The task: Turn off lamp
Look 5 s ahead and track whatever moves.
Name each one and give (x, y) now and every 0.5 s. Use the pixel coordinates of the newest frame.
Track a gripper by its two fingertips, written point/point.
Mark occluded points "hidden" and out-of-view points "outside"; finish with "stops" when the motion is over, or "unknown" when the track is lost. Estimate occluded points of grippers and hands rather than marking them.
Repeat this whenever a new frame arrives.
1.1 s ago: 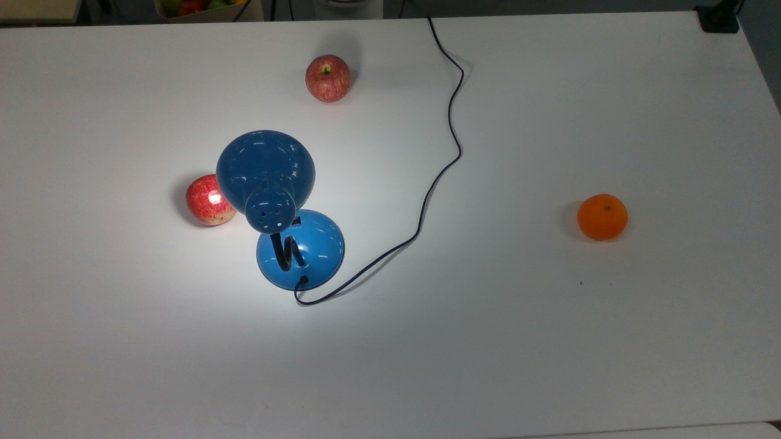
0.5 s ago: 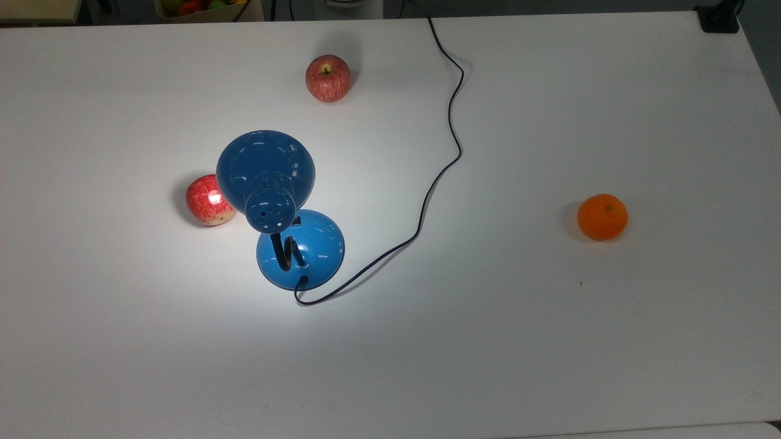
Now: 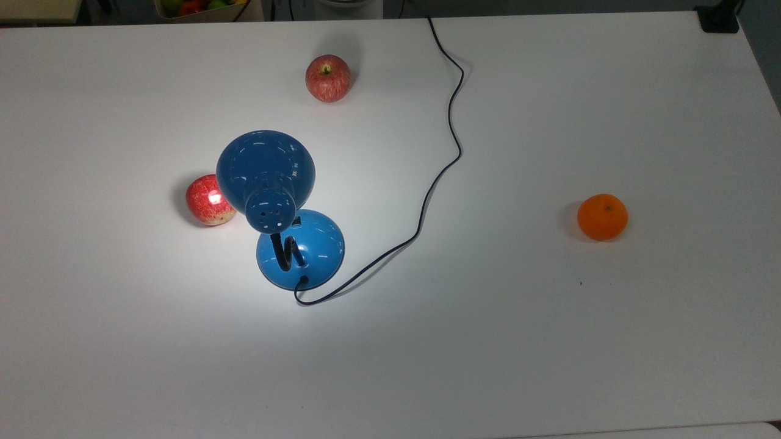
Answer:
black two-finger gripper: outside (272, 16)/(290, 16) (284, 64)/(290, 64) (283, 127)/(289, 127) (283, 176)/(289, 176) (287, 203)/(293, 203) (290, 211)/(296, 211) (292, 214)/(298, 214) (292, 213)/(298, 213) (291, 205)/(297, 205) (288, 168)/(295, 168)

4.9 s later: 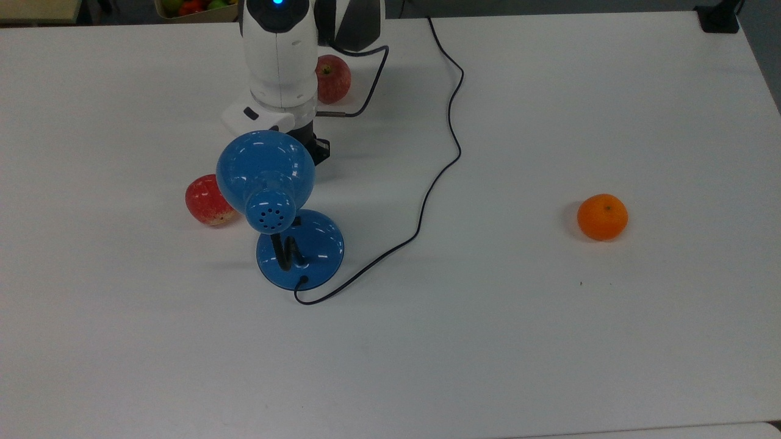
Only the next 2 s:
black two-finger gripper: (290, 188)/(297, 188) (283, 116)/(289, 116) (284, 58)/(290, 58) (276, 27)/(303, 29) (255, 21)/(312, 24)

